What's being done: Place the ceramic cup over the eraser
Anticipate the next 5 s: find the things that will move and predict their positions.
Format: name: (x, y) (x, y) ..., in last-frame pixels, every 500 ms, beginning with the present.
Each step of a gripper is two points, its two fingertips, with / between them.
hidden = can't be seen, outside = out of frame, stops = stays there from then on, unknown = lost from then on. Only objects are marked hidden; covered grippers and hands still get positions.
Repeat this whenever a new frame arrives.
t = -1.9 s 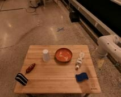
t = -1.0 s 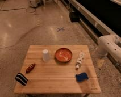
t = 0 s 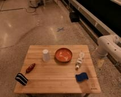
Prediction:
robot's right gripper: (97, 67)/(91, 55) (93, 64)/(88, 53) (85, 60)/(79, 49) (77, 57)/(71, 47) (69, 57)/(61, 48) (61, 57)/(52, 49) (55, 58)/(45, 50) (50, 56)/(41, 49) (48, 55)/(38, 49) (48, 55)/(38, 50) (48, 55)/(41, 51)

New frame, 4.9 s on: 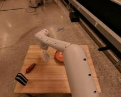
translucent white cup: (46, 56) (46, 56) (46, 56) (45, 57) (44, 58) (43, 59) (36, 62) (30, 64) (26, 66) (23, 69) (18, 73)
robot's right gripper: (48, 55)/(40, 50) (46, 54)/(44, 53) (46, 54)/(44, 53) (46, 54)/(44, 53) (45, 54)/(42, 53) (42, 56)/(40, 55) (37, 58)/(34, 58) (29, 61)/(25, 61) (25, 63)/(20, 63) (21, 67)/(17, 68) (16, 70)/(12, 72)

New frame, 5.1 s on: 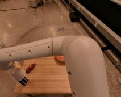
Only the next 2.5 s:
translucent white cup: (17, 74) (17, 74) (18, 74) (20, 75) (22, 76) (30, 72)
black eraser with white stripes: (22, 79) (22, 79) (22, 79) (22, 79) (23, 79) (28, 75)
robot's right gripper: (15, 71)/(11, 72) (13, 71)/(9, 72) (15, 72)/(11, 73) (21, 72)/(11, 75) (26, 71)/(10, 75) (29, 69)/(14, 73)

